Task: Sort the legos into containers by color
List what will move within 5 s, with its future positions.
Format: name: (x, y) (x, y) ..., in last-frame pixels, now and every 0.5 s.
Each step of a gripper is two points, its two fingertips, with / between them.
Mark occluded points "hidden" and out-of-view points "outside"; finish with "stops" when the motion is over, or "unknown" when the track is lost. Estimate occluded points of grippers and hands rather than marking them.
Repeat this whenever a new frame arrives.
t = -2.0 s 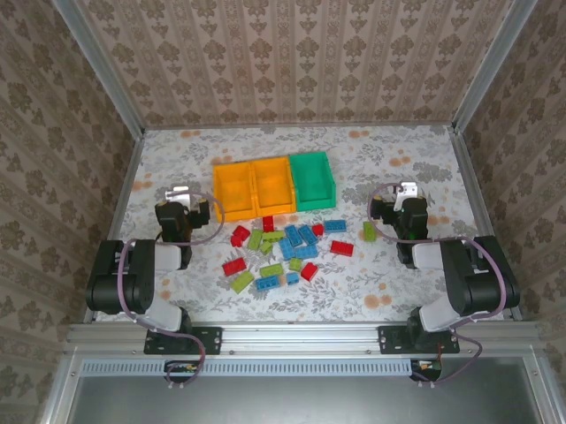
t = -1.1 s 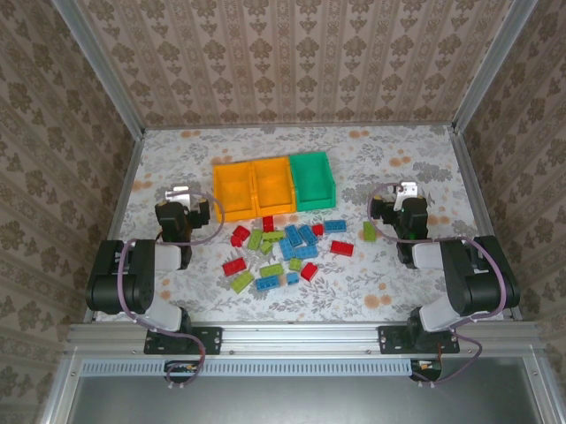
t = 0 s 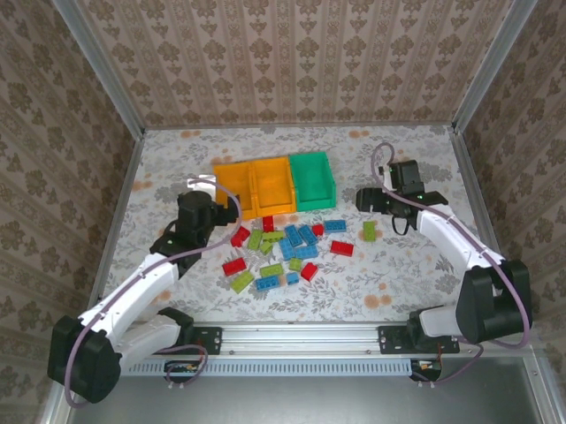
orange bin: (234, 191) (234, 191) (234, 191) (234, 191) (235, 191) (240, 192) (244, 193) (244, 193) (247, 192) (257, 192) (265, 193)
orange bin: (273, 185) (273, 185) (273, 185) (273, 185) (274, 185) (279, 185) (283, 185) (284, 185) (287, 185) (297, 188) (305, 192)
green bin: (312, 181) (312, 181) (312, 181) (312, 181) (313, 181) (318, 179) (321, 178) (322, 178) (325, 177) (336, 183) (345, 189)
long lime green brick: (369, 231) (369, 231) (344, 213) (319, 195) (297, 182) (286, 189) (278, 194) (278, 194) (281, 194) (291, 196) (298, 199)
medium red brick: (268, 223) (268, 223) (268, 223) (268, 223) (268, 223) (271, 223) (272, 223) (272, 223) (274, 224) (280, 226) (285, 228)
robot's left gripper: (195, 194)/(230, 195) (204, 196)/(238, 201) (204, 196)/(238, 202) (197, 196)/(232, 200) (178, 212)/(211, 207) (183, 213)/(215, 206) (186, 213)/(217, 207) (192, 214)/(222, 208) (192, 214)/(223, 208) (193, 214)/(224, 208) (212, 225)/(241, 223)
robot's right gripper: (362, 199)/(388, 200) (357, 234)/(381, 234) (362, 235)/(376, 235) (359, 224)/(368, 224) (281, 185)/(289, 183) (268, 188)/(278, 187) (268, 188)/(289, 187) (286, 182)/(306, 178) (303, 190)/(313, 188) (316, 196)/(323, 196) (323, 201)/(331, 201)

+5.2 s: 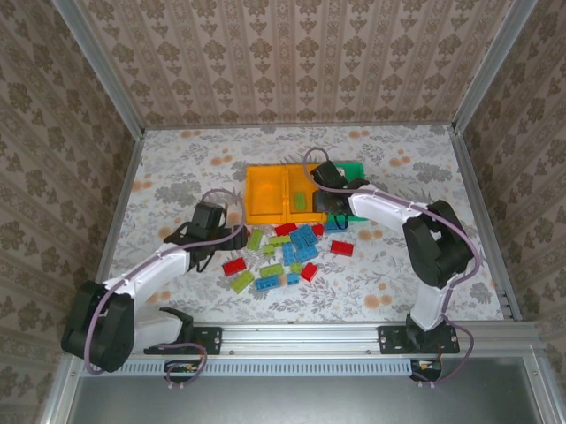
long red brick: (341, 248) (341, 248) (341, 248) (341, 248) (341, 248) (341, 248) (341, 248) (341, 248) (342, 250) (347, 258) (346, 260)
robot's left gripper: (212, 234)/(240, 233) (220, 242)/(243, 243) (224, 241)/(243, 242) (225, 240)/(243, 241) (229, 241)/(240, 242) (228, 235)/(239, 236) (239, 200)/(250, 200) (256, 196)/(269, 198) (258, 194)/(275, 196) (249, 194)/(269, 197) (246, 197)/(267, 200)
robot's right gripper: (321, 203)/(338, 204) (327, 197)/(350, 198) (341, 202)/(364, 204) (347, 207)/(370, 209) (350, 209)/(374, 211) (352, 211)/(376, 214) (348, 225)/(372, 226) (337, 243)/(364, 246) (331, 246)/(357, 249) (338, 249)/(351, 250) (334, 252)/(355, 252)

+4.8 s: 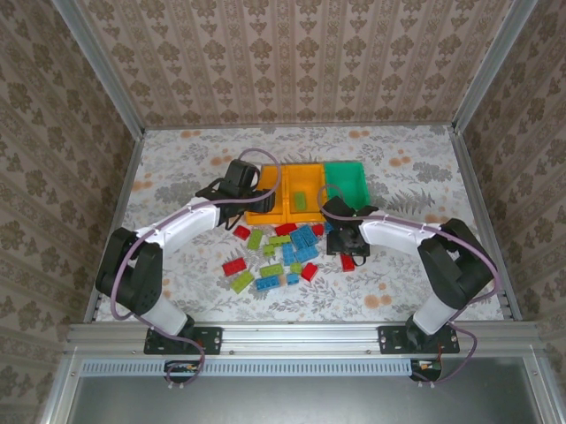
long red brick: (347, 260) (346, 260) (325, 246) (298, 228) (271, 209) (267, 206) (267, 206) (268, 206) (268, 206) hidden (268, 206)
robot's left gripper: (247, 195)/(268, 198) (243, 199)/(265, 202) (232, 204)/(258, 208) (223, 222)/(249, 223) (222, 231)/(248, 231) (242, 242)/(265, 245) (259, 247)/(278, 249) (260, 250)/(277, 251) (263, 248)/(273, 249) (263, 232)/(273, 233) (295, 195)/(305, 198)
robot's right gripper: (335, 249)/(357, 250) (338, 259)/(352, 259) (319, 232)/(329, 231) (267, 193)/(276, 193) (256, 191)/(272, 192) (256, 189)/(279, 190) (276, 191)/(302, 192) (307, 195)/(333, 198) (324, 211)/(351, 213) (331, 213)/(358, 216) (337, 224)/(363, 226)

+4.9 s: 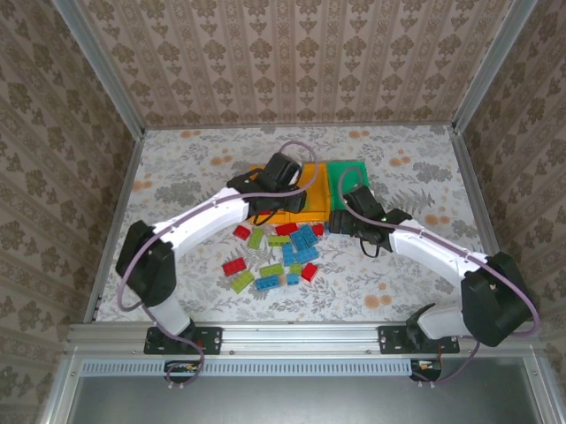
long blue brick: (335, 226) (335, 226) hidden hidden hidden hidden hidden hidden hidden hidden (348, 203)
robot's left gripper: (290, 197)/(300, 200) (299, 189)/(311, 192) (289, 193)/(311, 199) (278, 203)/(300, 209) (276, 201)/(299, 207) (274, 202)/(296, 208) (262, 206)/(285, 211) (252, 214)/(277, 220) (246, 216)/(272, 221) (236, 216)/(264, 220) (233, 219)/(261, 223)
robot's right gripper: (336, 221)/(363, 224) (339, 233)/(365, 235) (331, 236)/(357, 237) (322, 228)/(347, 228) (324, 228)/(346, 227) (329, 229)/(348, 227) (333, 214)/(352, 213) (341, 198)/(360, 200) (334, 197)/(361, 199) (314, 235)/(339, 230) (297, 257)/(322, 248)

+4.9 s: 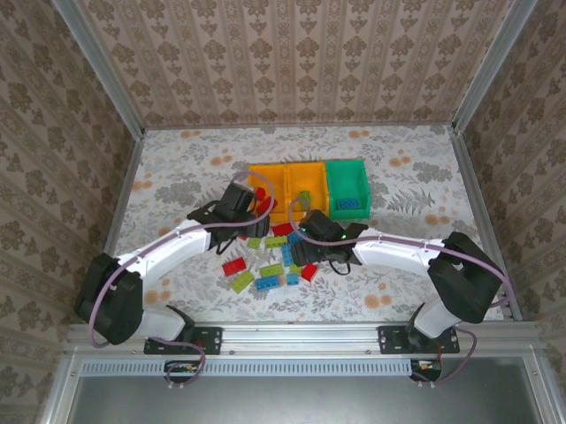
square red brick: (309, 271) hidden hidden hidden hidden hidden hidden (277, 206) stops
robot's left gripper: (233, 219)/(261, 222) (231, 222)/(260, 226) (231, 223)/(260, 226) (231, 223)/(260, 226) (229, 224)/(258, 228) (210, 224)/(242, 224) (216, 234)/(244, 232) (220, 238)/(248, 234) (222, 239)/(250, 232) (224, 236)/(251, 228) (227, 231)/(255, 224)
robot's right gripper: (298, 254)/(324, 246) (295, 267)/(318, 258) (301, 269)/(324, 263) (313, 271)/(335, 267) (317, 275)/(331, 271) (303, 254)/(313, 251) (269, 196)/(278, 195) (261, 193)/(280, 191) (272, 196)/(295, 194) (287, 205)/(312, 202) (299, 206)/(324, 204)

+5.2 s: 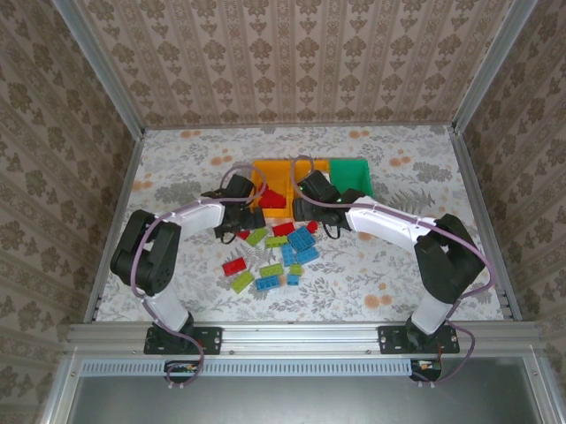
square red brick: (242, 232) (242, 232) (242, 232) (241, 233) hidden hidden hidden hidden hidden hidden (264, 188)
robot's left gripper: (228, 230)/(256, 223) (227, 236)/(253, 228) (227, 236)/(247, 228) (225, 237)/(244, 230) (229, 239)/(246, 235) (234, 236)/(242, 234) (236, 224)/(244, 222) (258, 188)/(266, 188) (257, 190)/(273, 190) (250, 199)/(268, 200) (247, 201)/(265, 201)
robot's right gripper: (301, 208)/(325, 206) (303, 211)/(328, 209) (306, 212)/(331, 210) (306, 212)/(331, 210) (307, 215)/(333, 213) (312, 217)/(337, 215) (313, 225)/(337, 224) (309, 225)/(330, 227) (308, 223)/(324, 225) (307, 222)/(322, 224) (314, 226)/(325, 227)

